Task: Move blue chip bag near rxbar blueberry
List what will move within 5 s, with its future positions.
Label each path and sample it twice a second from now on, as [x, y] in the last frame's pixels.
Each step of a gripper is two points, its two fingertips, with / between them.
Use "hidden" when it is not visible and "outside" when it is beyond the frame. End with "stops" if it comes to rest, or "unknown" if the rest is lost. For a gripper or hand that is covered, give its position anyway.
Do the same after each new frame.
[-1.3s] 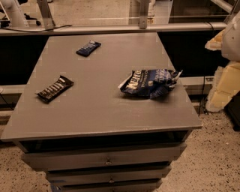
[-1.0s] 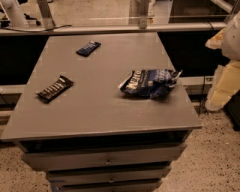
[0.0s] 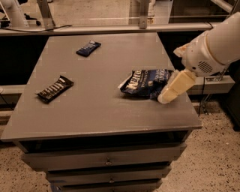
blue chip bag: [150, 83] [150, 83] [149, 84] [148, 85] [149, 79] [154, 63] [153, 53] [148, 46] [138, 38] [124, 29] [111, 28]
robot gripper with yellow fingers: [161, 101]/[175, 52] [151, 102]/[166, 57] [148, 97]/[160, 64] [149, 88]/[157, 70] [153, 79]/[158, 69] [160, 60]/[163, 54] [159, 50]/[162, 45] [154, 44]/[158, 39] [143, 36]/[147, 32] [129, 28]/[133, 24] [116, 27]/[120, 23]

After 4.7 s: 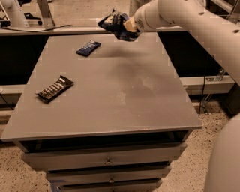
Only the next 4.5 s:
blue chip bag: [120, 26] [109, 30] [105, 32] [105, 33] [106, 33] [108, 37] stops
robot gripper with yellow fingers: [125, 25]/[128, 21] [113, 28]/[117, 24] [109, 31]/[113, 27] [109, 32]/[113, 28] [110, 33]/[114, 29] [108, 36]/[116, 27] [104, 40]/[117, 26] [104, 43]/[122, 24] [115, 42]/[136, 24] [134, 48]/[158, 27]

